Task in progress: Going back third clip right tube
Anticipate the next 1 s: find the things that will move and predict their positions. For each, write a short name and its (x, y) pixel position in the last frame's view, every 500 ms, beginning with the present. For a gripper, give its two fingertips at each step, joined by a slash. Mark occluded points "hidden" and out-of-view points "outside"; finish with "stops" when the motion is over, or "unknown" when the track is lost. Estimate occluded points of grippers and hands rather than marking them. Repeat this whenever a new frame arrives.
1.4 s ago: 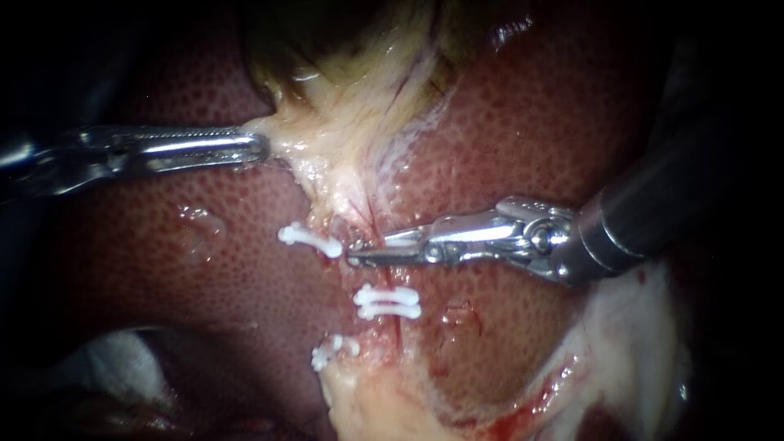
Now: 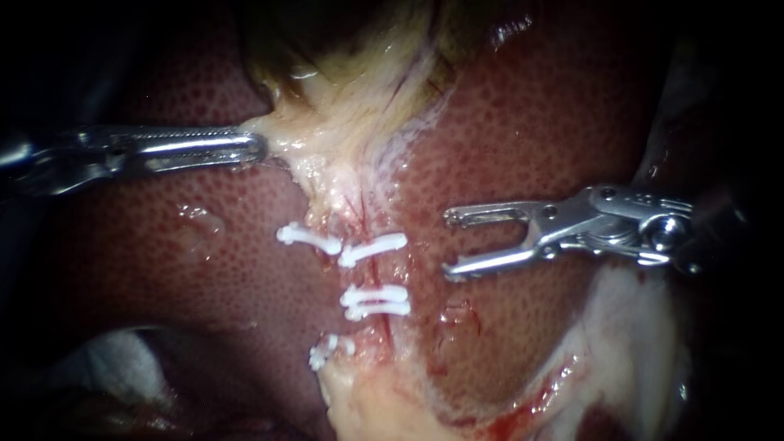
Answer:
white surgical clip: (372, 249) (376, 250) (402, 251)
gallbladder with attached tubes: (353, 92) (355, 92) (371, 92)
left gripper: (263, 141)/(263, 154) (271, 145)/(271, 157) (343, 162)/(343, 175)
right gripper: (446, 216)/(443, 271) (475, 217)/(478, 278) (477, 217)/(480, 279)

